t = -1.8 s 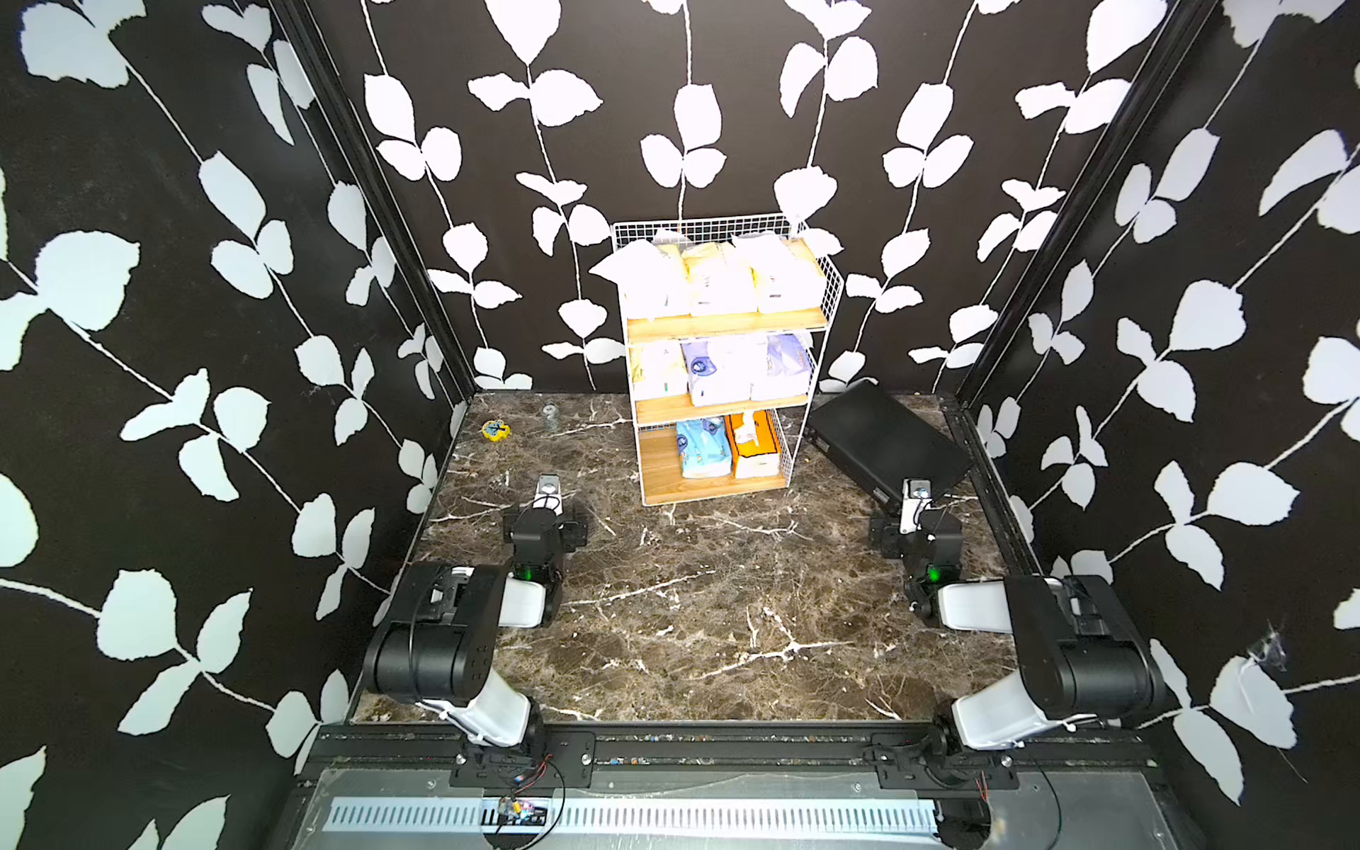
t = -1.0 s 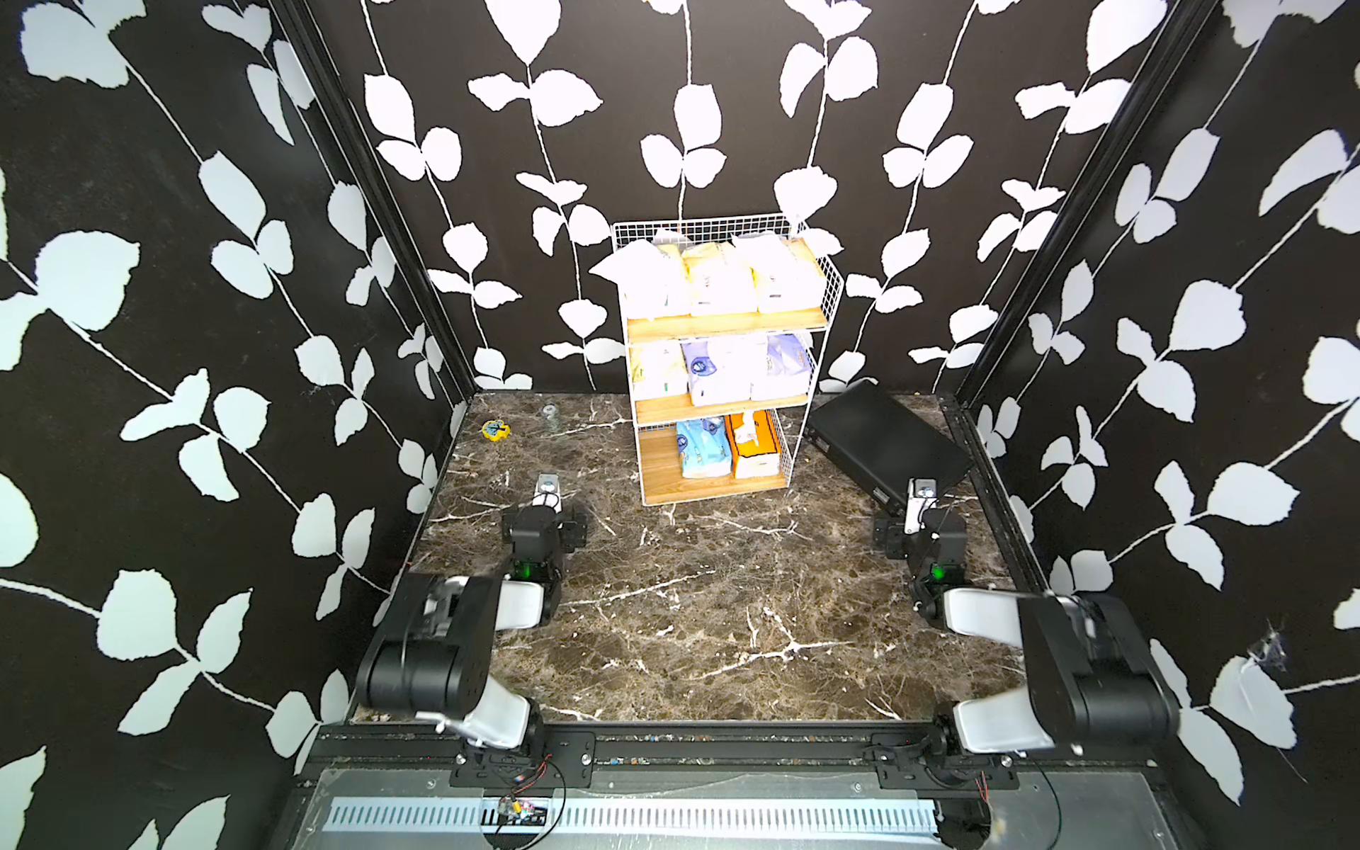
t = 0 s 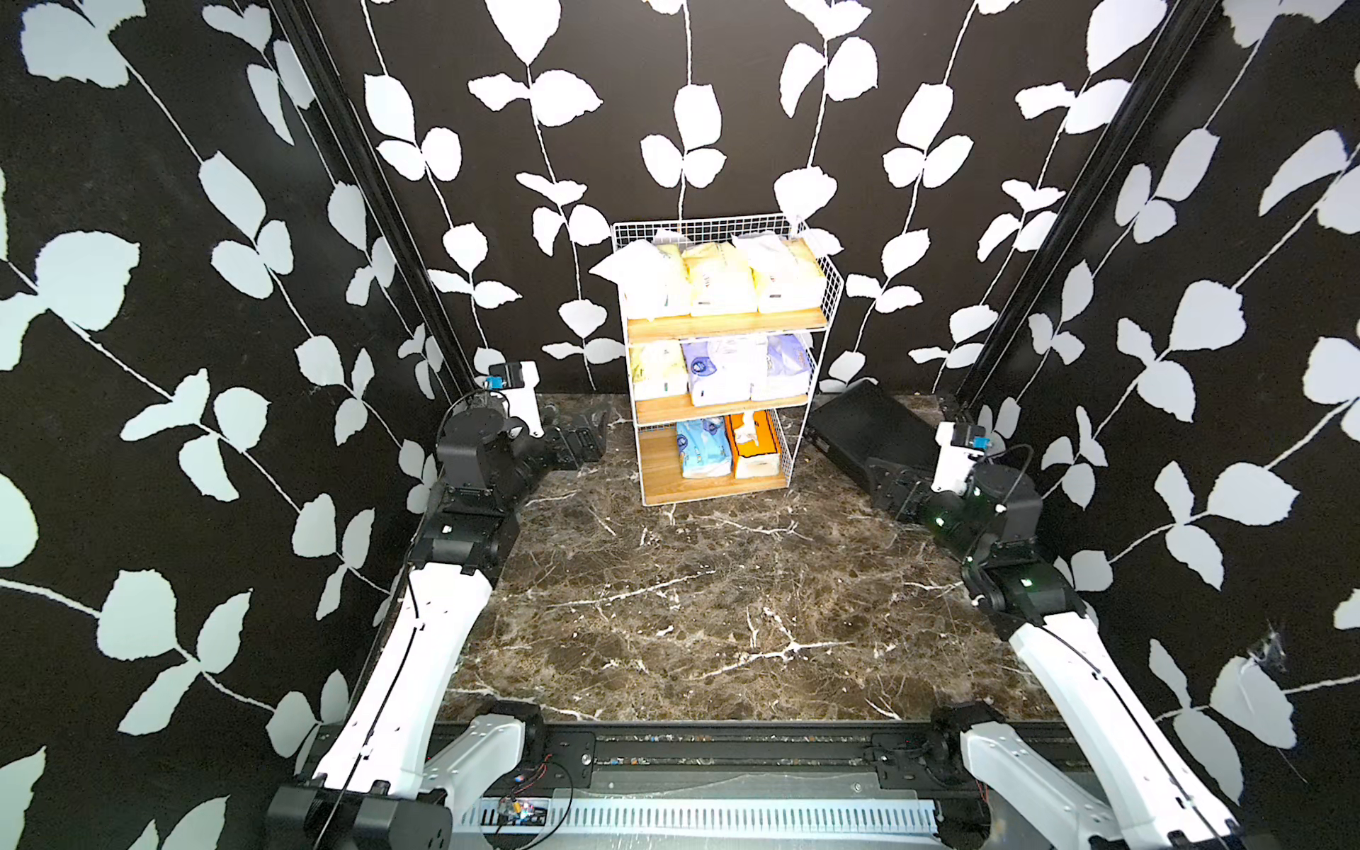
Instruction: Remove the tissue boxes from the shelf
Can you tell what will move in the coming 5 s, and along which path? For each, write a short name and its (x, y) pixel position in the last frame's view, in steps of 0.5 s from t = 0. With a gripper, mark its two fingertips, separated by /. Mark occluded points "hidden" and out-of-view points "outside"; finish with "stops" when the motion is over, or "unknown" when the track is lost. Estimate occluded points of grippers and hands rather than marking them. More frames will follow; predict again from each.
robot's left gripper: (555, 410)/(607, 406) (611, 367)/(659, 371) (625, 374)/(672, 383) stops
robot's right gripper: (867, 462)/(908, 469) (790, 401)/(825, 405) (761, 329)/(793, 335) (729, 281)/(762, 288) (746, 274)/(789, 281) (753, 277)/(799, 285) (770, 281)/(781, 283) (773, 286)/(775, 286) (779, 297)/(781, 297) (777, 297)/(789, 298) (772, 283)/(823, 288)

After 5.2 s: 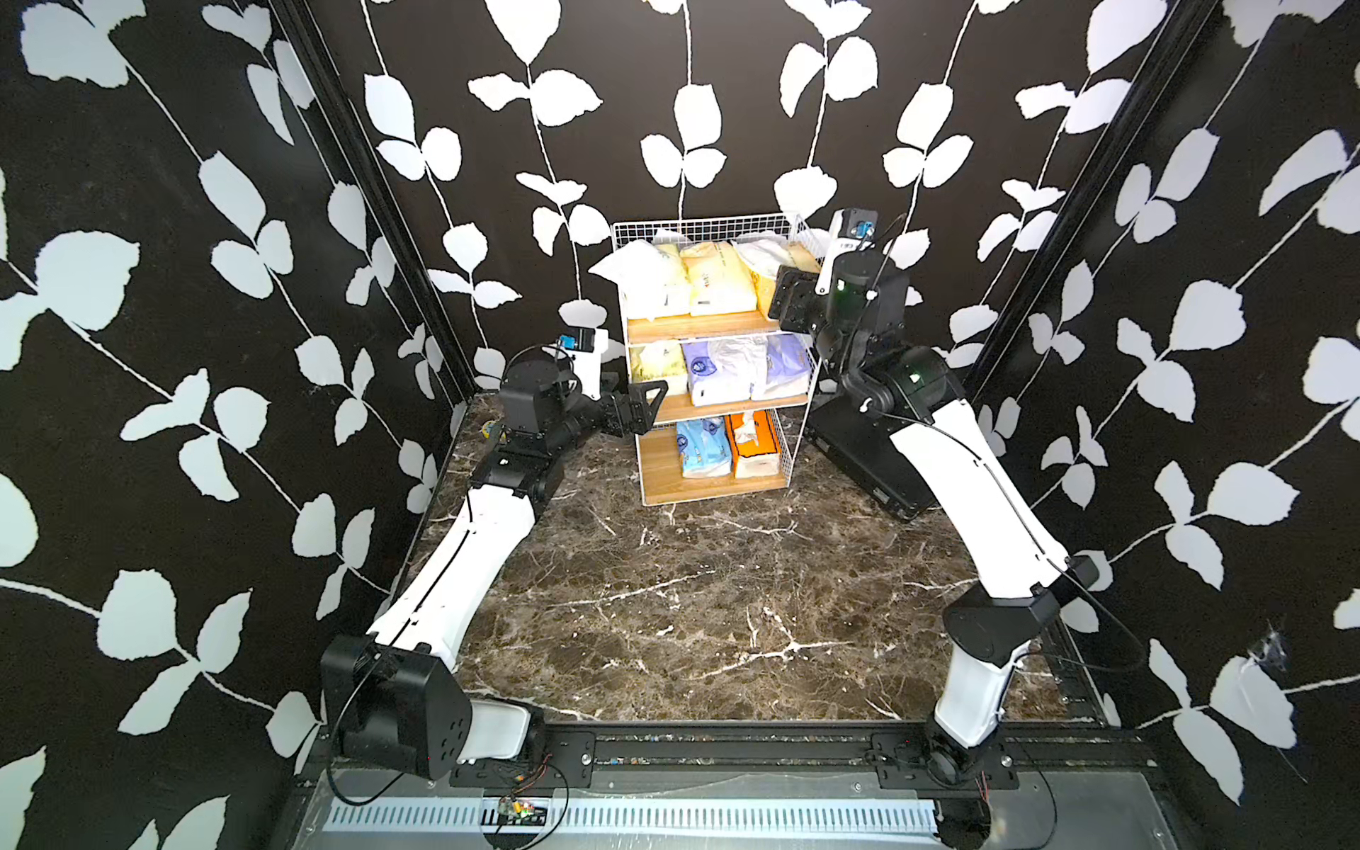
yellow tissue pack: (782, 272) (780, 270) (779, 267) (780, 269) (784, 274) (784, 274) (784, 273) (783, 269) (780, 261) (782, 263) (797, 243)
robot's right gripper: (780, 270)/(833, 278) (756, 285)/(806, 292) (771, 285)/(773, 286) (784, 296)/(786, 296) (775, 305)/(822, 307) (769, 262)/(823, 271) (765, 271)/(814, 287) (769, 261)/(813, 280) (778, 268)/(788, 272) (781, 267)/(783, 267) (809, 235)/(811, 235)

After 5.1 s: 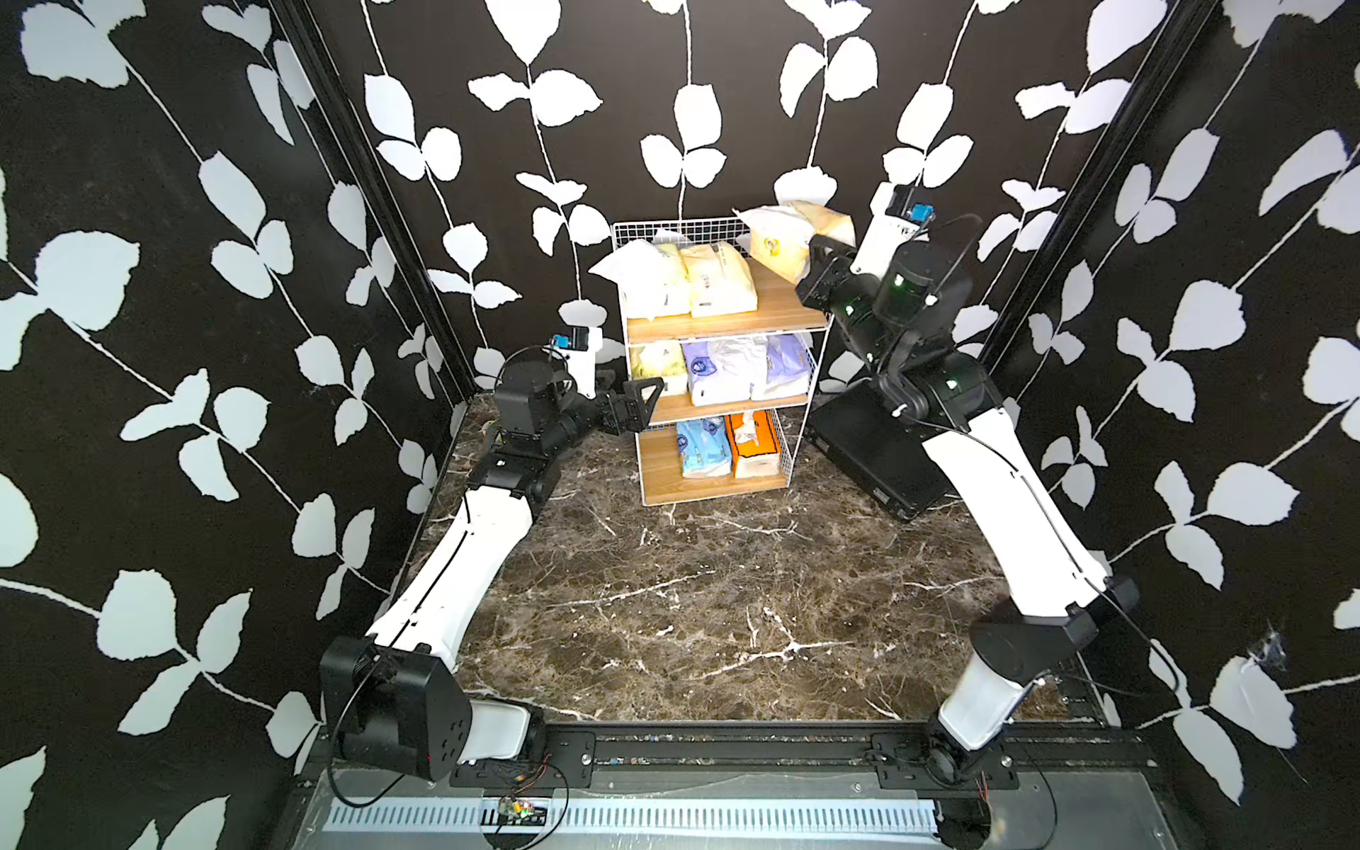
yellow tissue pack: (799, 240) (833, 359) (739, 527) (733, 581) (729, 589) (724, 586) (694, 576) stops
robot's left gripper: (615, 374)/(660, 382) (576, 368)/(629, 375) (532, 457)/(589, 461) (565, 518)/(613, 517) (630, 549)/(679, 555) (652, 548)/(699, 550) (609, 550)/(659, 547) (604, 552)/(657, 550) (608, 503)/(664, 502) (608, 404)/(668, 408) (609, 394)/(664, 400)
robot's right gripper: (812, 239)/(814, 240) (847, 332)/(849, 332) (752, 502)/(753, 502) (737, 575)/(738, 575) (779, 596)/(809, 586) (778, 602)/(808, 599) (721, 571)/(752, 567) (745, 547)/(776, 544) (713, 579)/(739, 577) (712, 503)/(741, 496) (755, 328)/(788, 324)

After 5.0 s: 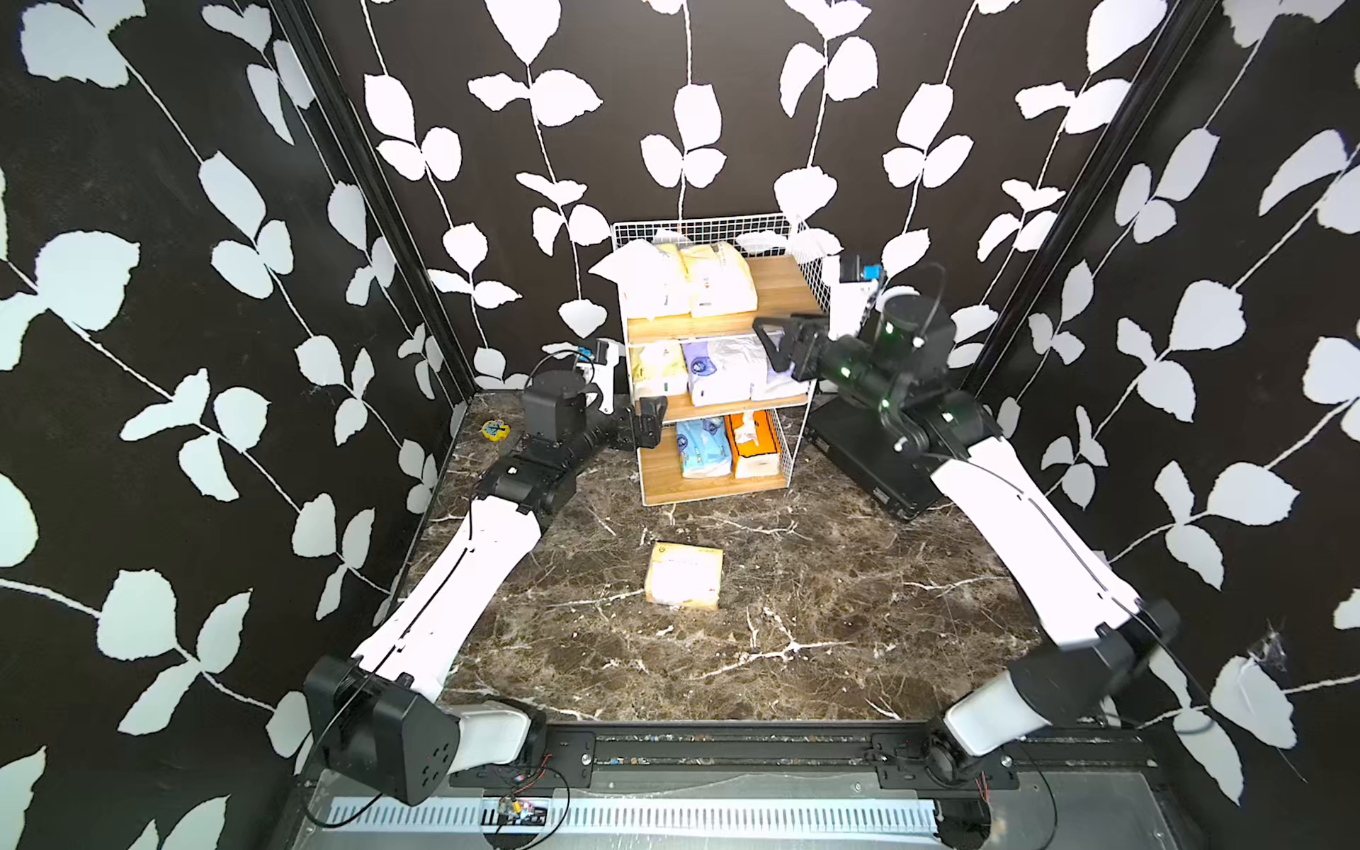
yellow tissue pack: (718, 278) (718, 278) (717, 278) (731, 282) (768, 303) (780, 458) (780, 571) (781, 589) stops
robot's left gripper: (611, 394)/(665, 401) (624, 399)/(676, 409) (630, 401)/(680, 410) (629, 403)/(678, 413) (607, 411)/(659, 415) (605, 454)/(660, 460) (604, 532)/(654, 530) (610, 554)/(659, 551) (613, 568)/(662, 565) (609, 570)/(658, 565) (599, 579)/(647, 572)
robot's right gripper: (752, 323)/(785, 319) (722, 281)/(760, 276) (722, 285)/(747, 282) (745, 279)/(746, 279) (796, 298)/(797, 297) (796, 475)/(797, 474) (800, 581)/(801, 581) (798, 591)/(826, 582) (785, 560)/(815, 554) (746, 564)/(774, 556) (725, 568)/(752, 560)

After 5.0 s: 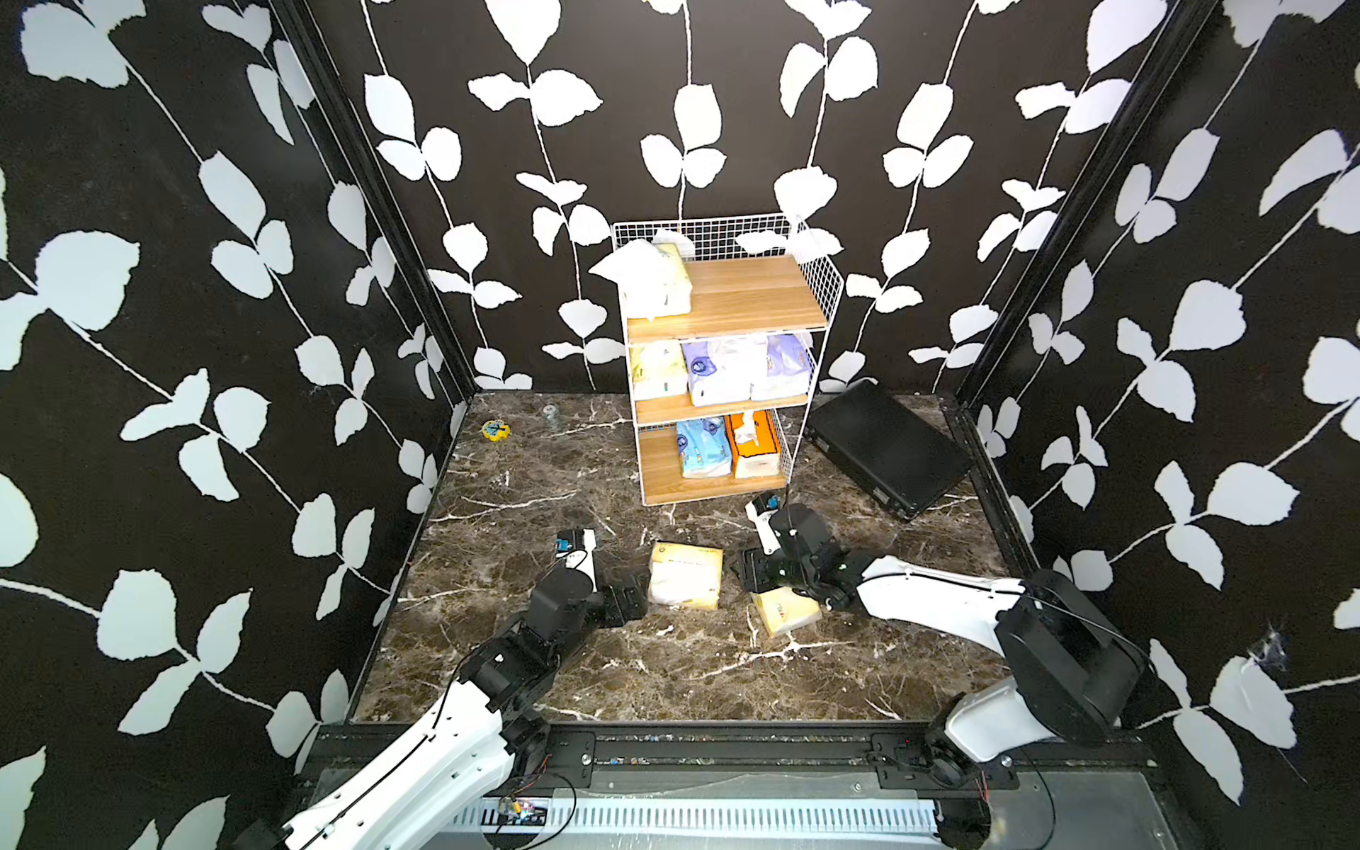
robot's left gripper: (599, 578)/(648, 572) (585, 575)/(636, 567) (581, 519)/(639, 518) (594, 444)/(657, 450) (590, 430)/(649, 432) (605, 414)/(661, 422) (608, 421)/(662, 432) (607, 424)/(661, 434) (603, 422)/(657, 432) stops
robot's right gripper: (727, 567)/(754, 559) (706, 566)/(732, 558) (738, 524)/(768, 512) (758, 448)/(789, 435) (747, 357)/(779, 347) (690, 285)/(724, 278) (687, 273)/(714, 274) (669, 285)/(697, 284) (665, 286)/(679, 285) (675, 287)/(678, 287) (721, 288)/(724, 288)

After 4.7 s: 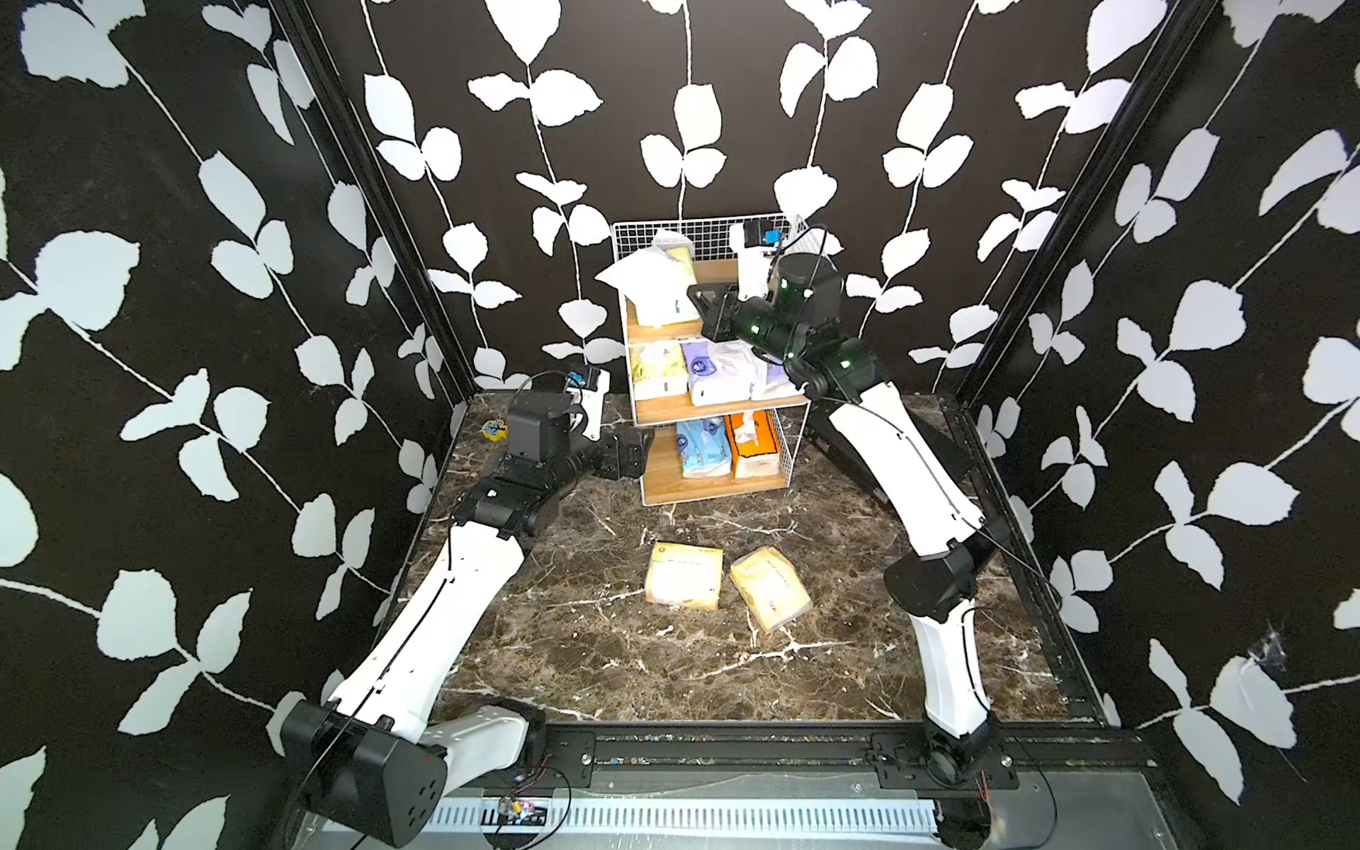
yellow tissue pack with protruding white tissue: (661, 285) (691, 288) (716, 300) (744, 326) (795, 387) (822, 497) (844, 544) (867, 589) (868, 592) stops
robot's left gripper: (597, 422)/(651, 432) (594, 421)/(648, 430) (593, 421)/(647, 430) (610, 401)/(654, 395) (611, 405)/(652, 399) (608, 438)/(650, 434) (614, 454)/(655, 447) (615, 468)/(656, 459) (611, 459)/(656, 455) (614, 424)/(666, 424) (613, 404)/(666, 413)
robot's right gripper: (692, 289)/(694, 288) (728, 293)/(730, 293) (737, 302)/(739, 302) (772, 326)/(774, 326) (828, 397)/(830, 396) (845, 504)/(847, 504) (862, 548)/(864, 548) (866, 568)/(902, 572) (838, 554)/(873, 556) (817, 574)/(850, 574) (819, 558)/(851, 558)

